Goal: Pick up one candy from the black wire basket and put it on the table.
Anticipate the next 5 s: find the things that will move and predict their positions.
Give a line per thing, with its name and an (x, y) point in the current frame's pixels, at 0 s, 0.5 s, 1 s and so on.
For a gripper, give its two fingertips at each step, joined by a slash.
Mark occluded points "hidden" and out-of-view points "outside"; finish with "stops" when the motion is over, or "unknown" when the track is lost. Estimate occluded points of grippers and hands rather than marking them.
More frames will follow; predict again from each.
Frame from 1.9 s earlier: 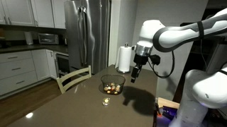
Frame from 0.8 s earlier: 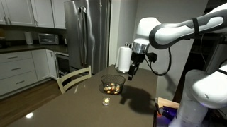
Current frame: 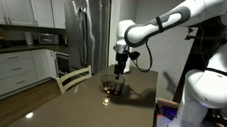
gripper: (122, 74)/(117, 79) (115, 74)/(109, 78) (116, 78)/(110, 82) (118, 84)/(112, 87) (118, 86)/(112, 89) (117, 88)/(114, 90) (116, 89)/(116, 89) (114, 88)/(114, 88) (114, 87)/(113, 88) (115, 85)/(111, 88) (116, 84)/(111, 88)

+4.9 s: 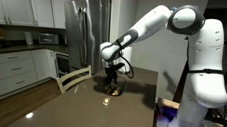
wrapped candy: (111, 88) (110, 88) (110, 88) (110, 87) (110, 85) (109, 82) (107, 78) (104, 77) (102, 86) (101, 97) (101, 103)
gripper: (116, 84)/(111, 88) (115, 84)/(111, 88) (114, 86)/(112, 88) (113, 87)/(113, 87) (112, 86)/(112, 86) (111, 83)/(111, 83) (110, 77)/(110, 77) (108, 75)/(108, 75) (105, 85)/(105, 85) (103, 96)/(103, 96) (103, 102)/(103, 103)

